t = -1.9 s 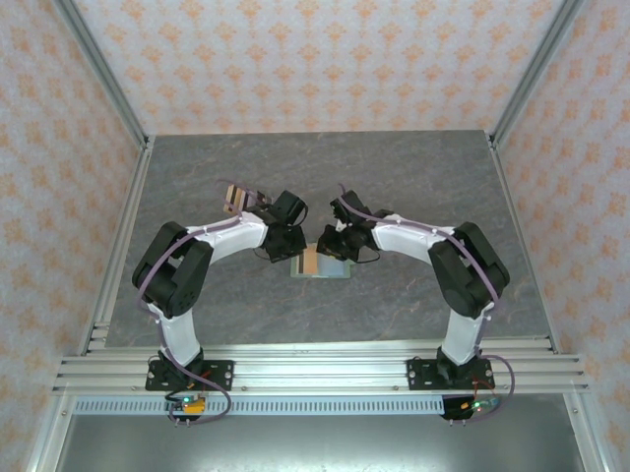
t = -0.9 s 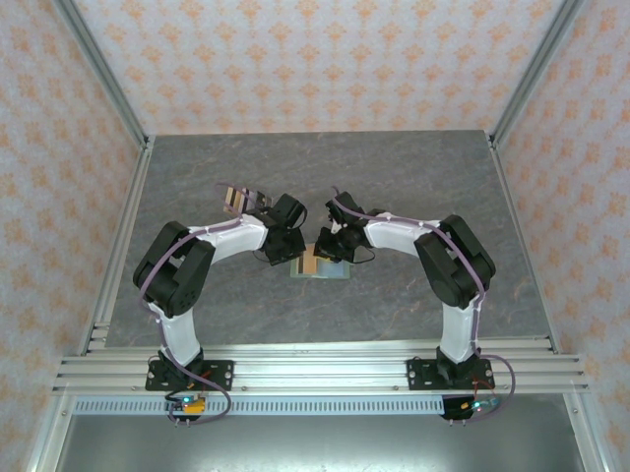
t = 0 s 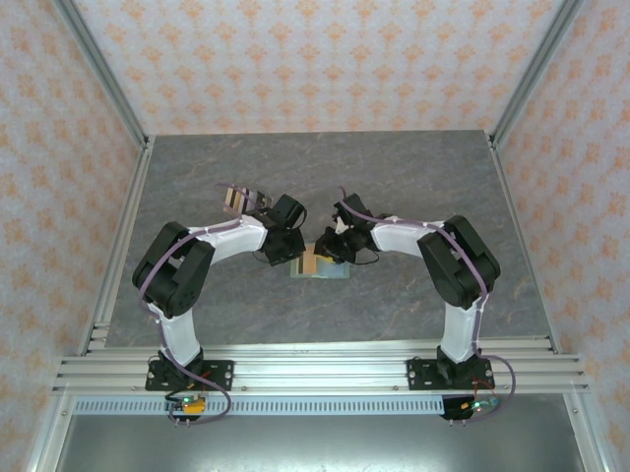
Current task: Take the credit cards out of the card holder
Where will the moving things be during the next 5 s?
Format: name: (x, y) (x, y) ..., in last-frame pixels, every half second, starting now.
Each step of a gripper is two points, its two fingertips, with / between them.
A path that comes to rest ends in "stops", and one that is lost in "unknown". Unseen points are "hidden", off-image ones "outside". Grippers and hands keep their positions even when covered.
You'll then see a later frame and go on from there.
green card holder: (321, 261) (321, 261) (321, 261) (321, 261) (325, 261) (338, 260) stops
orange card with black stripe: (307, 259) (307, 259) (307, 259) (307, 259) (313, 258) (330, 257) (334, 255) (333, 259) (334, 259) (344, 259) (352, 241)
robot's left gripper: (295, 256)/(295, 256) (295, 256)/(295, 256) (295, 256)/(295, 256) (295, 256)/(295, 256) (295, 256)/(295, 255) (294, 251)/(300, 249) (320, 249)/(323, 247) (322, 254)/(322, 254) (322, 254)/(322, 254) (322, 254)/(322, 254) (311, 245)/(324, 240)
robot's right gripper: (316, 254)/(321, 257) (316, 253)/(322, 256) (315, 254)/(320, 257) (313, 255)/(315, 257) (321, 252)/(321, 253) (339, 247)/(339, 248) (341, 253)/(342, 253) (338, 257)/(341, 258) (340, 257)/(340, 257) (353, 258)/(353, 258) (360, 241)/(360, 241)

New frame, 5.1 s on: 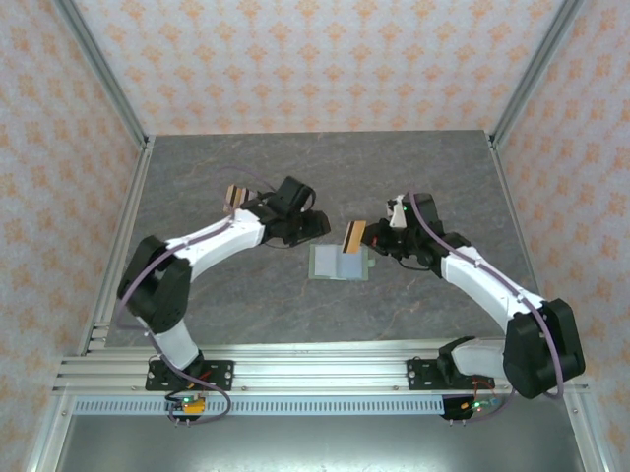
orange card with black stripe: (353, 237) (347, 207) hidden hidden hidden (233, 198) stops
robot's left gripper: (308, 236)/(325, 229) (323, 220)/(340, 206) (339, 205)/(342, 202) (304, 214)/(304, 213) (242, 206)/(242, 206) (230, 202)/(230, 202) (231, 202)/(231, 202) (230, 201)/(233, 201) (217, 194)/(234, 190) (167, 203)/(201, 186) (153, 236)/(188, 219)
robot's right gripper: (361, 238)/(361, 238) (354, 205)/(354, 205) (352, 200)/(352, 201) (355, 211)/(370, 226) (358, 221)/(380, 237) (359, 220)/(381, 236) (359, 220)/(381, 236) (358, 221)/(380, 236) (359, 222)/(382, 238) (380, 213)/(410, 227) (431, 193)/(467, 208)

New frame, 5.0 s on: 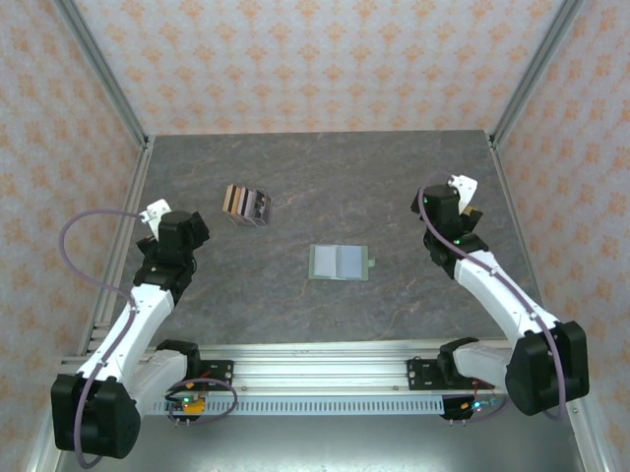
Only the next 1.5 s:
robot's left gripper: (153, 236)/(188, 218) (168, 231)/(204, 221) (184, 227)/(219, 222) (185, 225)/(220, 220)
robot's right gripper: (431, 193)/(466, 208) (444, 215)/(477, 229) (431, 217)/(464, 227) (428, 216)/(461, 225)

